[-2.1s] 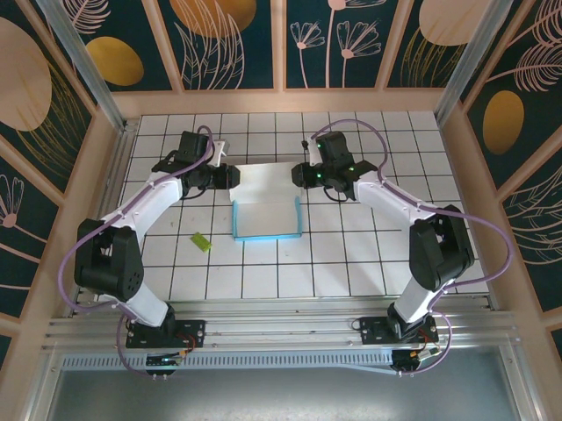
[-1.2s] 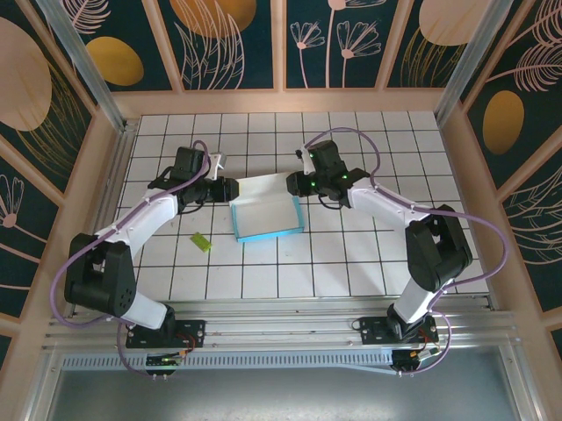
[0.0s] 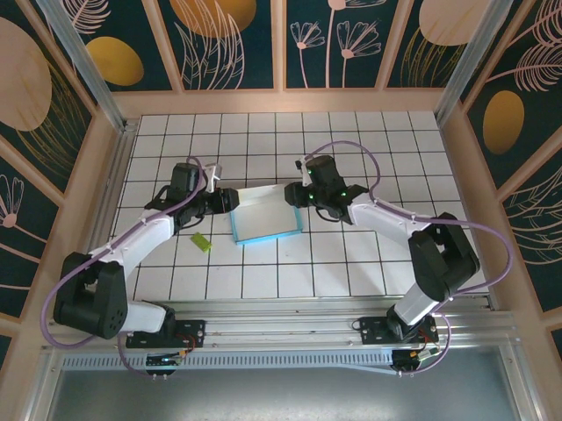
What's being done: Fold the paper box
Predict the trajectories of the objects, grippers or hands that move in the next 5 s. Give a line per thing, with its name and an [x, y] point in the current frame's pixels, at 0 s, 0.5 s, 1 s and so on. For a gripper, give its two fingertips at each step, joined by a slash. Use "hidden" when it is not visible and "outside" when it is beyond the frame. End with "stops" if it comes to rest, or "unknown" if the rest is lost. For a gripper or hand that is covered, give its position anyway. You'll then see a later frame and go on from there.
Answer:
robot's left gripper: [228, 199]/[238, 198] [229, 215]/[238, 213] [229, 226]/[238, 224] [217, 204]/[224, 202] [192, 190]/[204, 183] [181, 255]/[194, 240] [190, 250]/[201, 238] [192, 246]/[199, 239] [189, 251]/[204, 237] [189, 251]/[203, 241] [190, 251]/[199, 244]
robot's right gripper: [287, 192]/[295, 191] [285, 206]/[293, 204] [284, 219]/[295, 216] [288, 195]/[305, 195] [292, 170]/[309, 174] [309, 162]/[327, 168] [310, 167]/[328, 173] [312, 165]/[330, 171] [313, 165]/[331, 170] [314, 165]/[334, 171] [313, 169]/[335, 173]

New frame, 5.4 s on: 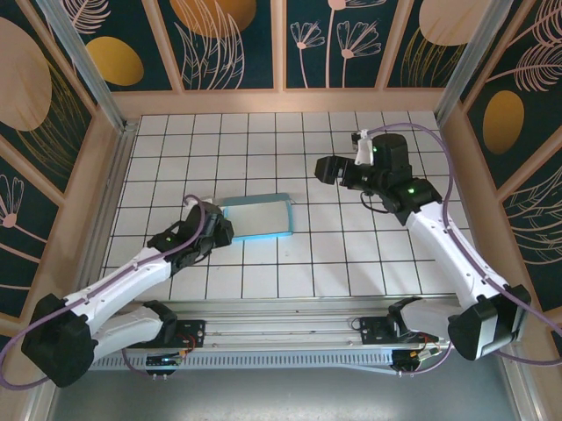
robot's left gripper: [220, 229]/[227, 228] [247, 228]/[254, 232] [252, 219]/[256, 224] [251, 213]/[259, 222] [271, 214]/[281, 225] [223, 165]/[247, 165] [203, 197]/[219, 186] [215, 209]/[224, 202] [219, 214]/[226, 209] [220, 219]/[226, 214] [211, 211]/[221, 205]
robot's right gripper: [317, 167]/[340, 170] [320, 166]/[344, 169] [321, 167]/[344, 170] [322, 167]/[345, 170] [321, 167]/[345, 170] [309, 170]/[329, 179] [292, 187]/[307, 196] [285, 192]/[294, 198] [286, 199]/[292, 203] [281, 209]/[287, 212] [283, 199]/[290, 203]

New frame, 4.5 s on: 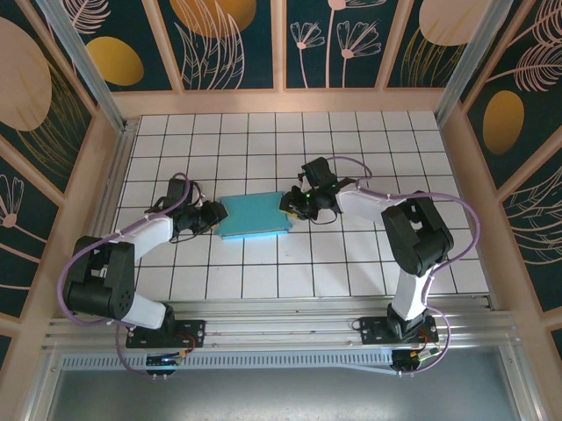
robot's left gripper: [220, 219]/[226, 214] [211, 211]/[221, 205] [220, 223]/[227, 219] [222, 228]/[230, 224] [210, 218]/[223, 212] [217, 223]/[226, 220] [211, 220]/[228, 214] [221, 219]/[231, 214] [211, 204]/[230, 194] [221, 212]/[237, 200] [239, 210]/[242, 206]
robot's right gripper: [281, 209]/[287, 212] [283, 199]/[290, 203] [279, 210]/[287, 214] [286, 218]/[291, 220] [285, 210]/[294, 212] [283, 216]/[290, 218] [279, 214]/[290, 216] [279, 211]/[284, 212] [286, 208]/[288, 209] [291, 207]/[293, 208] [292, 205]/[296, 207]

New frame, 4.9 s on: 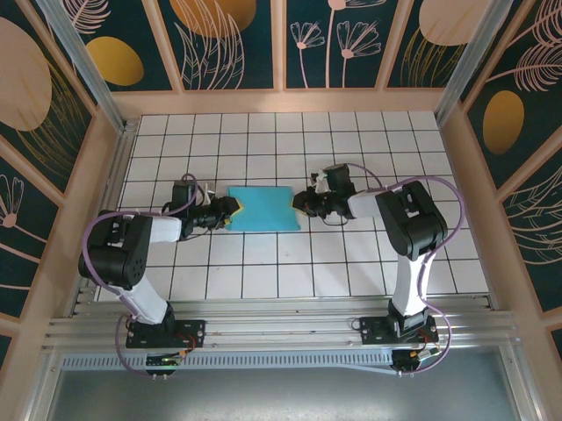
blue paper box: [262, 209] [259, 203] [256, 198] [254, 194] [256, 195] [263, 197] [273, 203] [278, 204] stops
robot's left gripper: [238, 213]/[241, 207] [235, 206]/[237, 200] [233, 198]/[236, 192] [232, 199]/[236, 192] [232, 198]/[236, 190] [204, 170]/[219, 154] [183, 160]/[211, 160] [191, 183]/[218, 186] [194, 186]/[220, 189] [199, 189]/[224, 192] [210, 182]/[230, 184]
robot's right gripper: [292, 206]/[294, 208] [287, 192]/[301, 191] [263, 234]/[272, 204] [262, 209]/[267, 192] [263, 205]/[266, 196] [271, 210]/[273, 201] [283, 200]/[283, 188] [283, 213]/[282, 195] [279, 198]/[280, 178] [278, 205]/[279, 183] [304, 166]/[316, 156]

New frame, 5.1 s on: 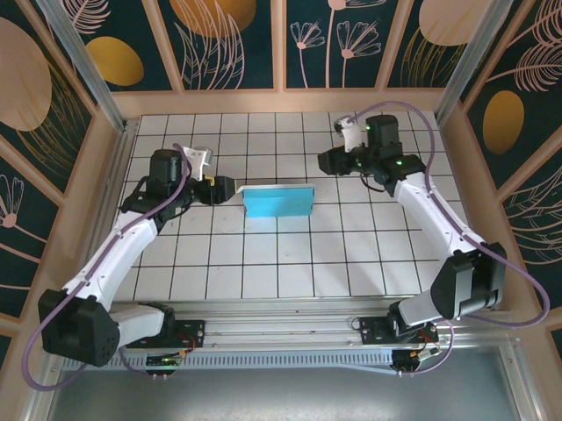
robot's left gripper: [214, 181]/[233, 183] [220, 188]/[239, 191] [223, 192]/[241, 193] [226, 190]/[243, 191] [232, 192]/[243, 192] [232, 186]/[243, 186] [238, 184]/[243, 185] [236, 185]/[243, 184] [235, 187]/[240, 186] [239, 190]/[243, 189] [238, 190]/[242, 189]
robot's right gripper: [317, 159]/[329, 154] [314, 183]/[322, 182] [314, 186]/[320, 186] [313, 187]/[316, 186] [311, 188]/[314, 188] stops

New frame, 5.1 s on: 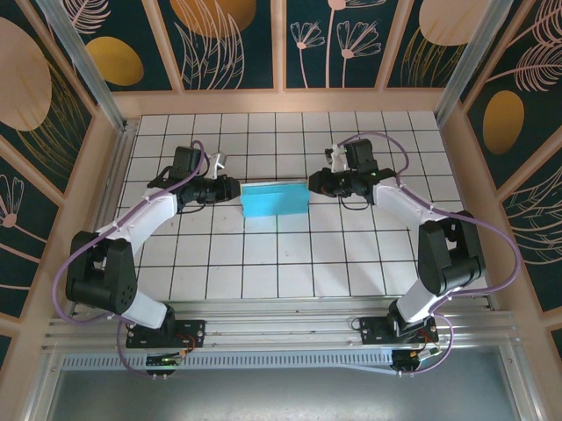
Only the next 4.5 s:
robot's left gripper: [236, 191]/[241, 190] [233, 187]/[240, 185] [228, 181]/[237, 179] [233, 186]/[240, 186] [235, 188]/[240, 187] stops

